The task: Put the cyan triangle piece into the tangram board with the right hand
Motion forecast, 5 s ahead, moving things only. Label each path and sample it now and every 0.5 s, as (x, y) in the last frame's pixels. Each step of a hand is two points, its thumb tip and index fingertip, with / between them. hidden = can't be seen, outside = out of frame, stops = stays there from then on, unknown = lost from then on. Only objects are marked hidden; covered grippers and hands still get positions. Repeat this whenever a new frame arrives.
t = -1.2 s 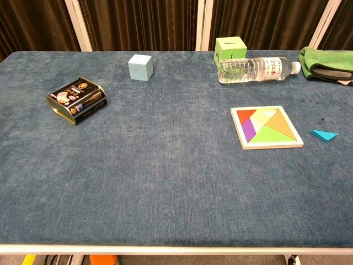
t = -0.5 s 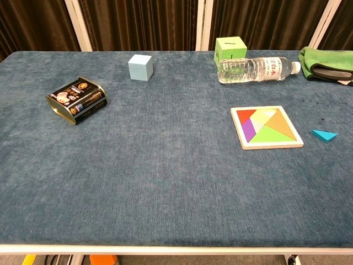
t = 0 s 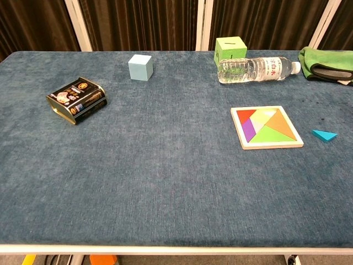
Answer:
cyan triangle piece: (325, 135) (325, 135) (325, 135) (324, 135) (324, 131) (315, 119) (291, 104) (274, 106) (270, 109) stops
five-fingered robot hand: outside (341, 141)/(323, 109) (327, 146)/(316, 122) (326, 144)/(318, 126) (326, 140)/(319, 126) (317, 128)/(310, 113) (294, 111)/(285, 99) (277, 112)/(267, 102) (273, 115)/(264, 104) (274, 115)/(263, 104) (281, 108)/(264, 92)

